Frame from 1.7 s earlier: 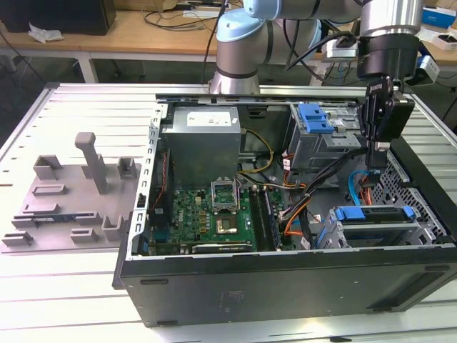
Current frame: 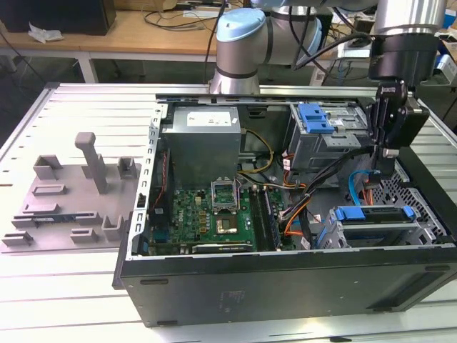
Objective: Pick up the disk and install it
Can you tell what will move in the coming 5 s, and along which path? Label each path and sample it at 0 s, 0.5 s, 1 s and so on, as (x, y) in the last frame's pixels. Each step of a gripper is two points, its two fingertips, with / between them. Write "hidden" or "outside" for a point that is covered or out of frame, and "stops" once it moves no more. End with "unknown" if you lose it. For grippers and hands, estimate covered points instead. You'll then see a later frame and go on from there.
power plug with red-orange wires: (371, 187) (372, 187) (373, 187) (374, 187) (376, 187) (378, 187) (381, 187) stops
gripper: (383, 172)/(385, 173) (384, 176)/(386, 177) (384, 181)/(386, 183) (383, 181)/(385, 184) (383, 182)/(385, 185) (386, 181)/(388, 184) (390, 183)/(392, 186) (392, 185)/(394, 188) stops

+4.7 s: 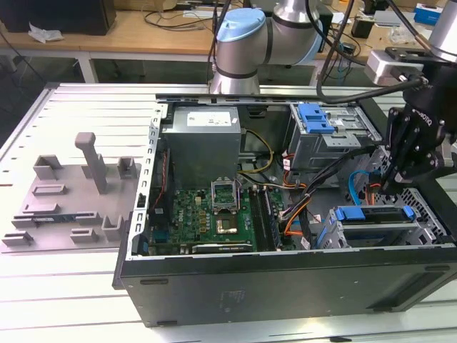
power plug with red-orange wires: (382, 189) (383, 190) (384, 192) (385, 194) stops
gripper: (390, 186)/(392, 189) (391, 188)/(393, 191) (393, 188)/(395, 191) (396, 194)/(398, 198) (396, 194)/(398, 198) (396, 195)/(398, 198) stops

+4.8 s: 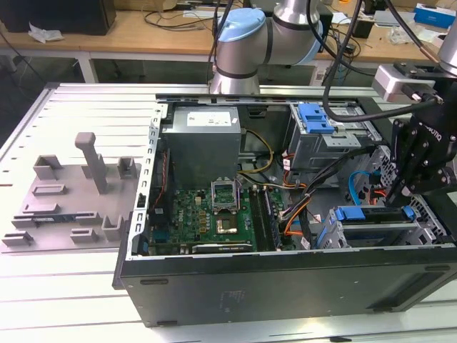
gripper: (396, 198)/(398, 202) (395, 198)/(397, 201) (395, 198)/(397, 201) (395, 198)/(397, 202) (395, 198)/(397, 202) (394, 199)/(396, 203) (394, 200)/(396, 204) (393, 201)/(395, 205) (392, 203)/(394, 207) (392, 204)/(394, 208) (391, 208)/(393, 212)

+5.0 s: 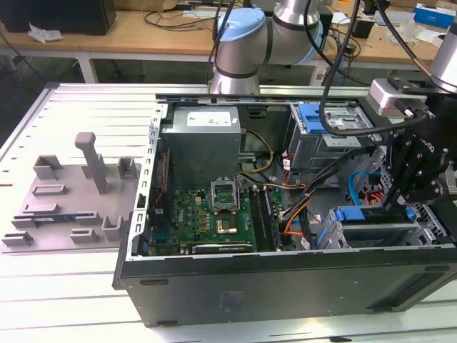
gripper: (391, 208)/(393, 212) (392, 200)/(398, 211) (403, 179)/(416, 197) (404, 179)/(416, 197) (404, 179)/(416, 197) (404, 179)/(416, 197) (400, 174)/(412, 189) (392, 171)/(404, 185) (379, 164)/(390, 177) stops

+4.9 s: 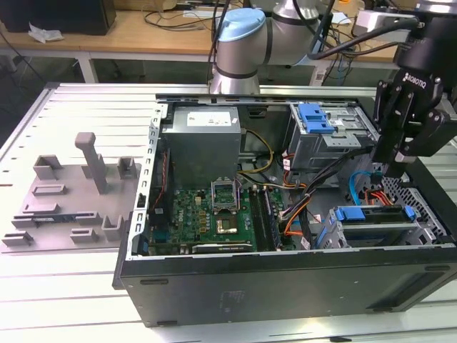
gripper: (381, 160)/(392, 174) (379, 164)/(391, 177) (381, 171)/(385, 176) (378, 172)/(382, 177) (379, 171)/(383, 176) (377, 169)/(385, 179) (376, 170)/(383, 181) (375, 173)/(383, 183) (375, 175)/(383, 185) (374, 174)/(381, 183) (374, 173)/(379, 179)

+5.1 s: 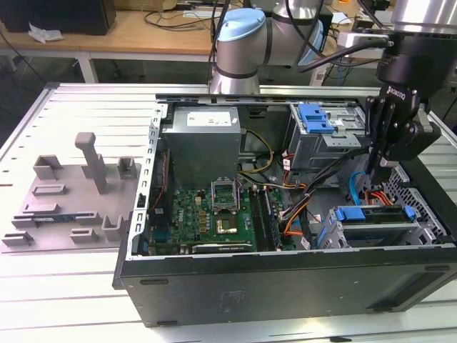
blue SATA data cable: (358, 184) (358, 184) (358, 184) (359, 184) (360, 185) (361, 185) (362, 186) (363, 187) stops
gripper: (374, 173)/(379, 179) (374, 173)/(379, 179) (374, 174)/(379, 180) (374, 175)/(379, 181) (373, 175)/(378, 181) (372, 175)/(377, 181) (377, 182)/(379, 184) (379, 185)/(381, 188) (381, 190)/(383, 193) (382, 195)/(384, 198) (382, 196)/(384, 199)

